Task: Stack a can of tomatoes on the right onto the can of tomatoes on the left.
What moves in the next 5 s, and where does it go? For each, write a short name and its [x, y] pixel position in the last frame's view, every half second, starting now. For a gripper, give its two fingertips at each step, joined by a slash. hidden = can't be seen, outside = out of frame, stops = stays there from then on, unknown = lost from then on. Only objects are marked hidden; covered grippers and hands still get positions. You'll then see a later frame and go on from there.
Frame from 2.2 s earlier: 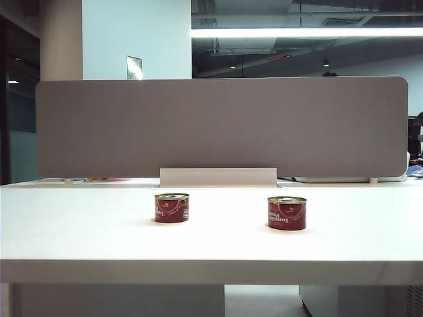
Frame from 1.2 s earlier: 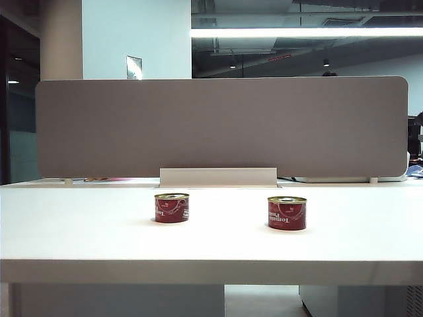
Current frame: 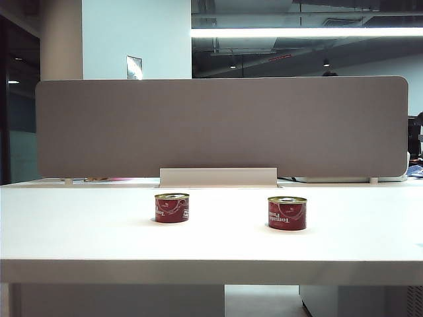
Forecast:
red tomato paste can: [288, 213] [288, 213] [288, 213] [288, 213] [288, 213] [288, 213] [281, 202] [251, 175] [198, 148] [177, 169] [178, 175]
robot's right gripper: outside [334, 115]/[345, 118] [290, 154]/[333, 164] [274, 192]/[317, 198] [271, 211]/[314, 210] [265, 221]/[308, 218] [273, 219]/[298, 217] [225, 165]/[249, 166] [182, 153]/[206, 153] [161, 174]/[184, 174] [166, 182]/[189, 180]

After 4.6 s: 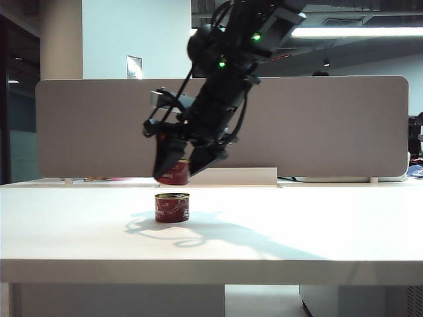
red tomato paste can: [173, 172] [179, 175] [177, 181] [176, 183] [175, 183] [172, 183] stops
robot's right gripper: [157, 176]/[181, 176] [166, 182]/[190, 180] [162, 189]/[186, 187] [156, 188]/[180, 186] [159, 189]/[183, 186] [158, 190]/[182, 187] [155, 191]/[183, 188] [148, 188]/[185, 185] [159, 110]/[196, 112] [268, 74]/[269, 74] [327, 33]/[328, 34]

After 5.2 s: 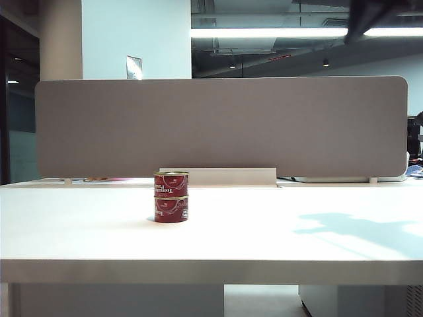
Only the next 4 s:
robot's right gripper: [350, 42]/[350, 42] [389, 38]/[390, 38] outside outside outside outside outside outside outside

